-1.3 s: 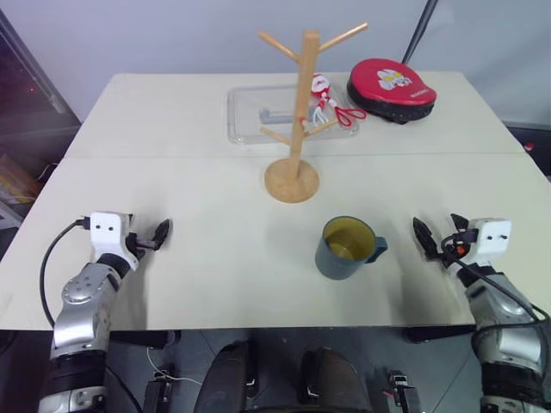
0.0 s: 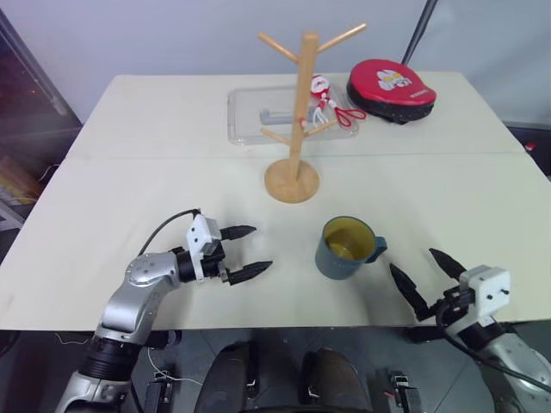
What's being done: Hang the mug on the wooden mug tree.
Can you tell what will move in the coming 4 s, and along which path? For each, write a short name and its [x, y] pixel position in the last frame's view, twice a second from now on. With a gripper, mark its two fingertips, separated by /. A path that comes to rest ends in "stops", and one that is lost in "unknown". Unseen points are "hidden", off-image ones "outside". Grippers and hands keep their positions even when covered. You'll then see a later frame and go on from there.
blue mug with yellow interior: [347, 248] [346, 248] [345, 247] [352, 252] [333, 222] [304, 186] [282, 154] [279, 148] [275, 150]
left gripper: [273, 262]/[257, 228] [277, 264]/[262, 228] [278, 265]/[263, 227] [277, 266]/[263, 226] [269, 255]/[253, 217] [252, 241]/[234, 207] [243, 225]/[222, 192] [251, 204]/[229, 168] [254, 201]/[232, 165]
right gripper: [390, 263]/[430, 249] [377, 258]/[414, 240] [368, 254]/[401, 233] [372, 249]/[386, 237] [354, 199]/[359, 192] [324, 161]/[330, 154] [300, 129]/[306, 122] [294, 124]/[300, 117] [288, 127]/[294, 120]

